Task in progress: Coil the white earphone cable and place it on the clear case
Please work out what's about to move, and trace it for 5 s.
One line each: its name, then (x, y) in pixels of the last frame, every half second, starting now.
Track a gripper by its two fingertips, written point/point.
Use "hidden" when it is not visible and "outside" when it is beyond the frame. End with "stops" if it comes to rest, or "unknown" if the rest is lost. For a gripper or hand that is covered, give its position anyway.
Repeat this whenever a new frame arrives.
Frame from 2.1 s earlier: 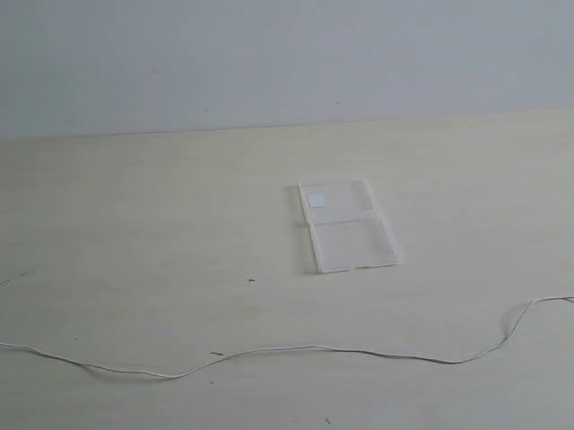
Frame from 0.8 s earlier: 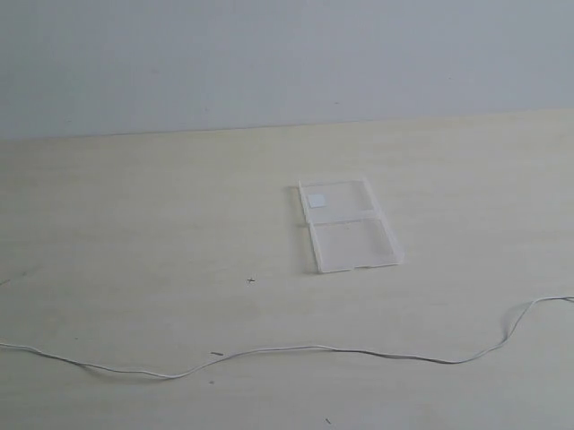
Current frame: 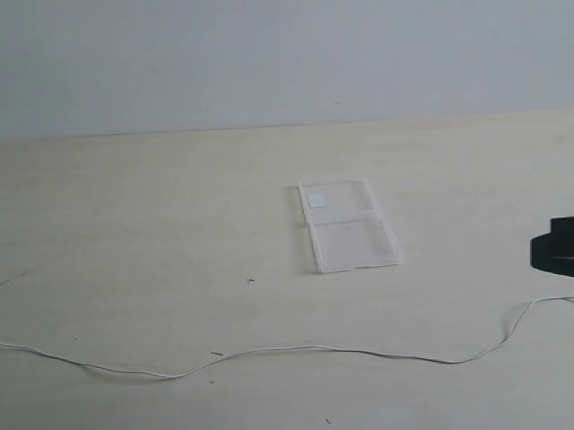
white earphone cable: (287, 348) (287, 348) (287, 348) (287, 348) (287, 348) (287, 348) (287, 348) (287, 348) (285, 347) (276, 318) (265, 256)
right black gripper: (532, 257)/(532, 248) (413, 153)/(416, 143) (359, 181)/(357, 172) (258, 281)/(259, 271) (239, 349)/(247, 333) (241, 360)/(250, 342) (243, 360)/(252, 343) (245, 360)/(254, 344) (252, 346)/(255, 340) (231, 290)/(234, 285) (213, 174)/(213, 167)

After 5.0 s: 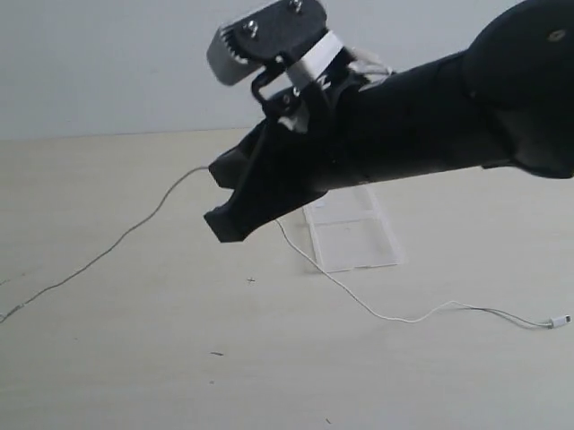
white earphone cable: (265, 256) (220, 199) (184, 202) (198, 219) (211, 218) (188, 231) (182, 236) (176, 241) (192, 242) (168, 239) (134, 257)
right black gripper: (213, 174)/(213, 167) (234, 26)/(232, 16) outside outside outside outside outside outside outside outside outside

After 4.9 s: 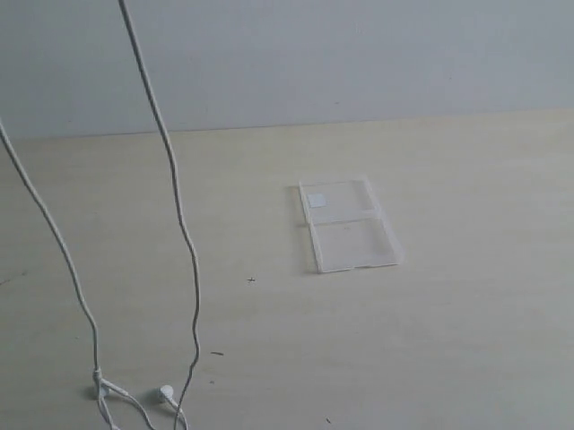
white earphone cable: (131, 256) (145, 260) (160, 267) (113, 260) (76, 260) (63, 261) (62, 262) (100, 257) (86, 251) (94, 240) (118, 217)
right black gripper: outside outside outside outside outside outside (273, 155)/(275, 143) (158, 277)/(174, 249) (108, 314)/(149, 243) (109, 263)/(171, 183) (64, 215)/(128, 152)

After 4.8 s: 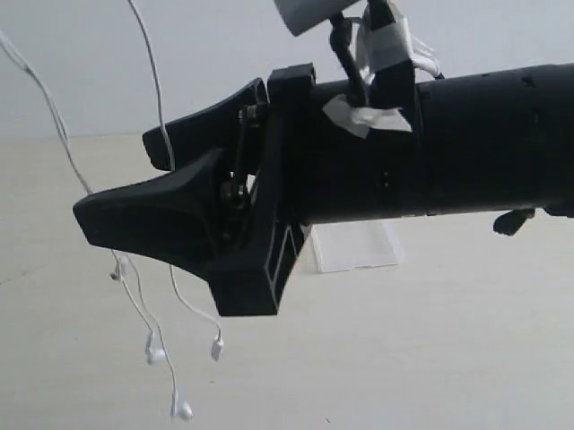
white earphone cable: (124, 211) (109, 225) (98, 225) (94, 182) (90, 211) (89, 217) (90, 246) (83, 224) (69, 221) (54, 238) (52, 234)
right black gripper: (80, 223)/(148, 150) (40, 203)/(98, 153) (8, 187)/(57, 156) (10, 185)/(58, 154) (27, 198)/(53, 173) (14, 199)/(23, 169) (0, 224)/(9, 186) (0, 221)/(11, 184) (0, 214)/(12, 179) (0, 206)/(11, 174) outside

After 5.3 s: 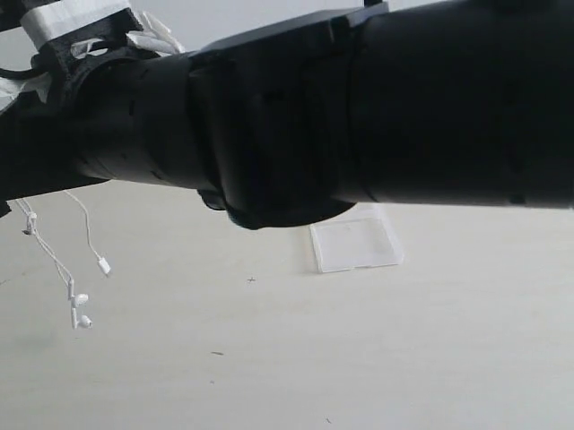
white earphone cable: (49, 224) (43, 260) (43, 274) (44, 283) (48, 285) (74, 283) (44, 304) (57, 291) (56, 291) (53, 290) (48, 293)

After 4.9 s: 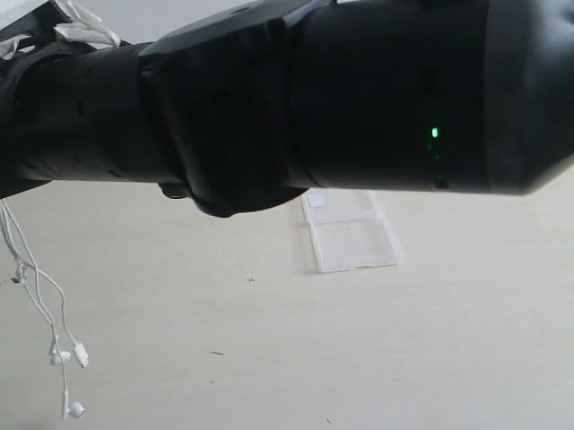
white earphone cable: (43, 303) (68, 256) (132, 176) (224, 127) (252, 107) (195, 110) (174, 153) (167, 205) (158, 254) (143, 288) (130, 237)
right black gripper: outside outside outside outside outside outside outside outside (102, 78)/(118, 49) (83, 194)/(94, 166) (65, 116)/(76, 85)

